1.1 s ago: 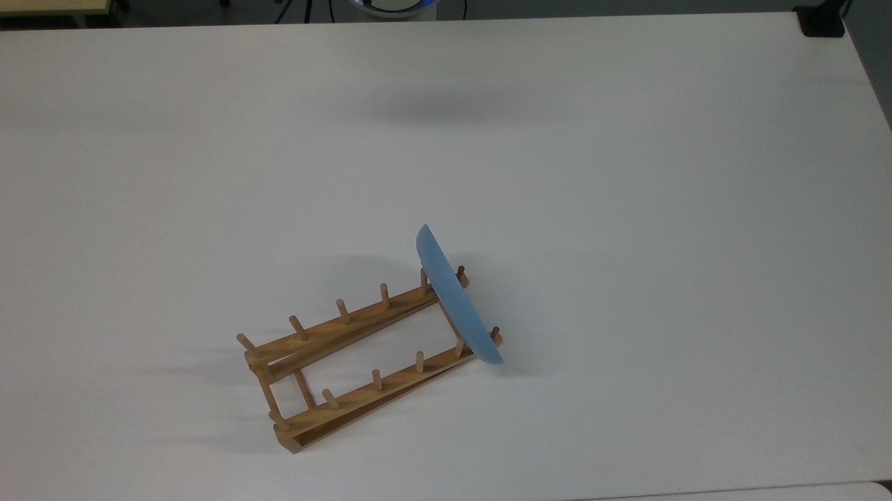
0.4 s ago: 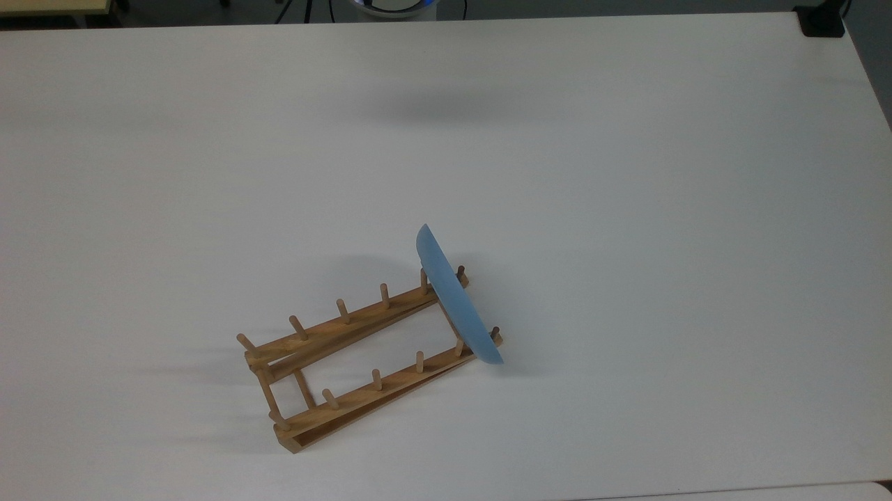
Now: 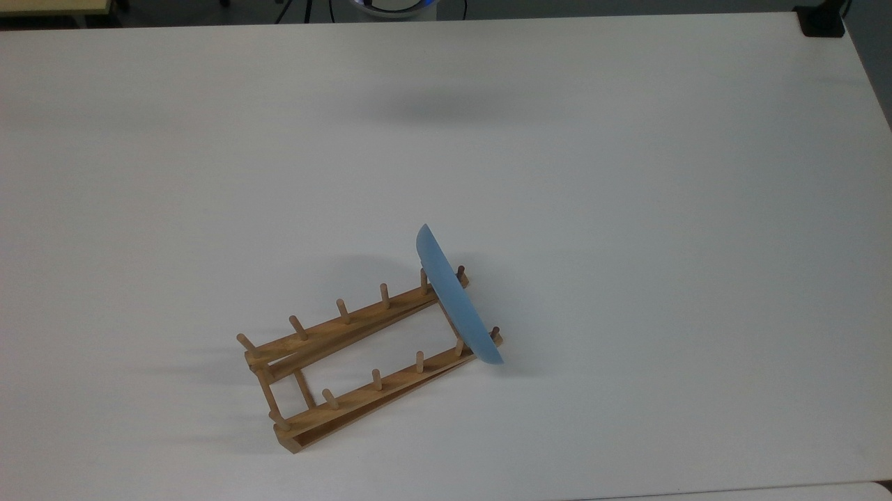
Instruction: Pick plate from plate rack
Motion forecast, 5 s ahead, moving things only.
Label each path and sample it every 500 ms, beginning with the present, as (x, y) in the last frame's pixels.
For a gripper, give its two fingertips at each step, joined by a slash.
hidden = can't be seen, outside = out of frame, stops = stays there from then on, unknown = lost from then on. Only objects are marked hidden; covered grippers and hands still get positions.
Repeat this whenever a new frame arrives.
blue plate: (459, 295) (459, 295) (459, 295) (459, 295) (459, 295) (459, 295) (460, 299) (463, 315) (463, 315) (459, 315) (471, 300)
gripper: (287, 0)/(367, 3) (286, 16)/(367, 8) (279, 76)/(364, 76) (335, 172)/(421, 176) (371, 220)/(445, 233) (393, 248)/(454, 259) (430, 259)/(444, 262) (429, 267)/(435, 269) (428, 268)/(434, 269) (424, 268)/(430, 269) (421, 262)/(428, 263)

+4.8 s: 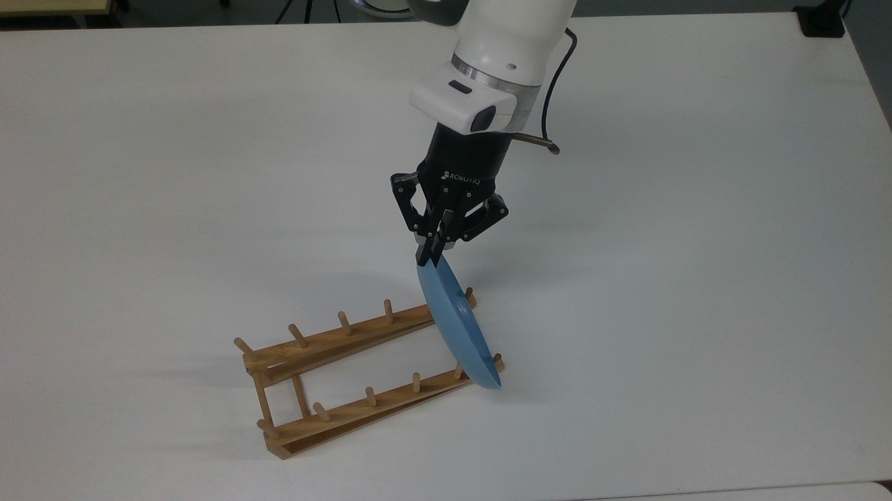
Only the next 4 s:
blue plate: (459, 313) (489, 283) (477, 227) (405, 126) (347, 98) (324, 133) (314, 164) stops
gripper: (421, 265)/(428, 266) (423, 255)/(430, 256) (410, 203)/(415, 204) (320, 108)/(324, 108) (265, 104)/(269, 103) (252, 145)/(256, 144) (250, 182)/(253, 181) (220, 182)/(257, 174) (198, 62)/(267, 55)

